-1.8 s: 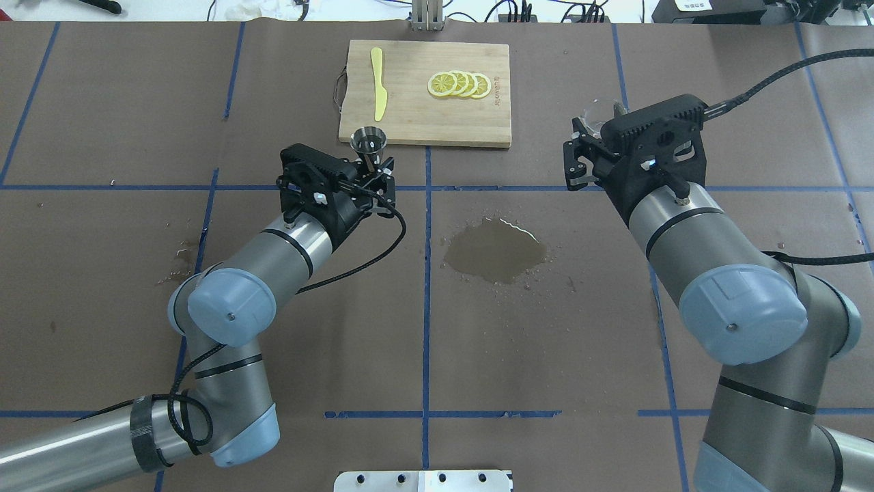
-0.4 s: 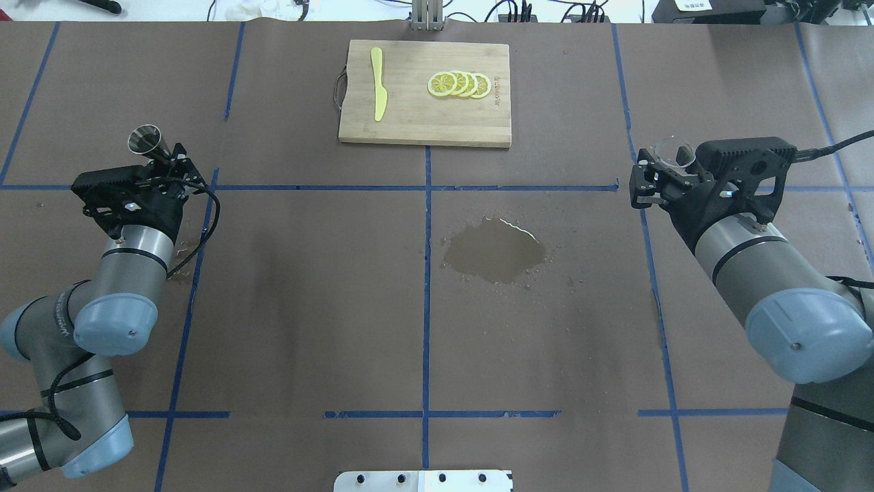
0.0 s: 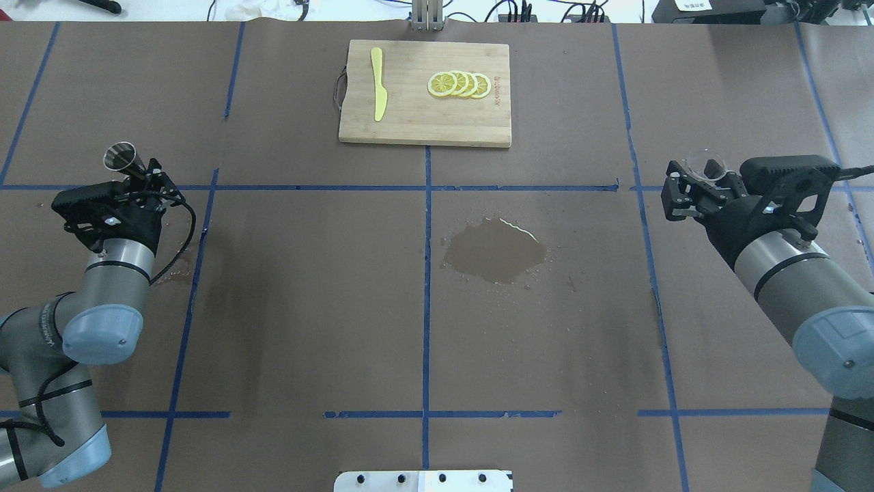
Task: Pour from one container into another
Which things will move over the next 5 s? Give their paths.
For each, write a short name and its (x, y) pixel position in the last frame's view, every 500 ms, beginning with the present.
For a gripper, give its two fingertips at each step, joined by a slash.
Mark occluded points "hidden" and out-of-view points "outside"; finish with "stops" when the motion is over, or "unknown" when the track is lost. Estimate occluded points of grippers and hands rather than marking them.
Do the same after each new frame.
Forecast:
steel jigger: (139, 172) (149, 195) (160, 210) (167, 218) (171, 220) stops
clear glass cup: (698, 168) (700, 171) (701, 172) (701, 174) (701, 177) (705, 182) (709, 188) (709, 205) (709, 222) (703, 243) (691, 260)
robot's left gripper: (144, 163)/(156, 161) (152, 185)/(164, 182) (163, 204)/(175, 202) (166, 208)/(178, 206) (166, 208)/(184, 206) (165, 210)/(187, 207) (154, 217)/(203, 210) (145, 231)/(198, 226) (142, 259)/(196, 255) (140, 284)/(195, 283) (148, 295)/(206, 296)
robot's right gripper: (670, 167)/(704, 166) (674, 169)/(707, 168) (673, 170)/(706, 169) (673, 172)/(706, 171) (675, 177)/(708, 176) (679, 181)/(712, 180) (685, 185)/(717, 183) (688, 194)/(719, 195) (687, 215)/(715, 217) (682, 234)/(710, 235) (671, 252)/(698, 251)

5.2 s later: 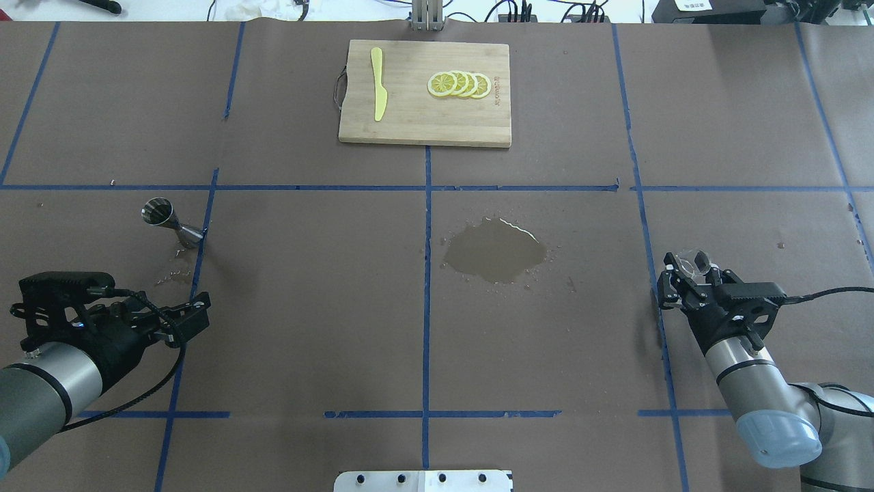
robot's left gripper: (149, 295)/(206, 297) (146, 293)/(205, 295) (143, 290)/(202, 293) (143, 289)/(202, 291) (146, 288)/(204, 290) (146, 288)/(204, 290) (151, 288)/(209, 291) (132, 265)/(191, 273) (95, 227)/(154, 243) (34, 165)/(92, 190) outside
robot's right gripper: (667, 256)/(694, 255) (664, 263)/(691, 262) (655, 269)/(702, 267) (651, 273)/(702, 271) (657, 283)/(707, 279) (673, 291)/(725, 286) (689, 324)/(740, 317) (694, 335)/(750, 330) (746, 307)/(802, 302) (803, 263)/(862, 251) outside

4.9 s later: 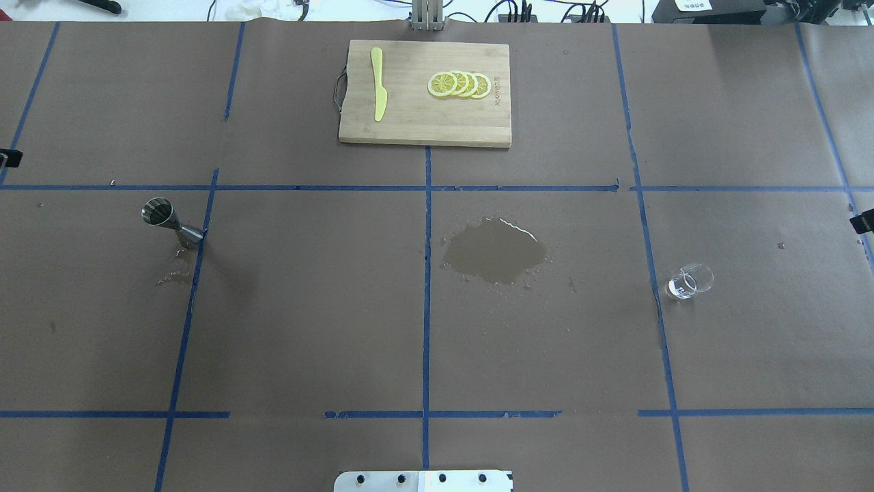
robot's left gripper: outside/(12, 158) outside outside outside outside outside outside outside outside stops
robot's right gripper: (857, 229)/outside outside outside outside outside outside outside outside outside outside outside

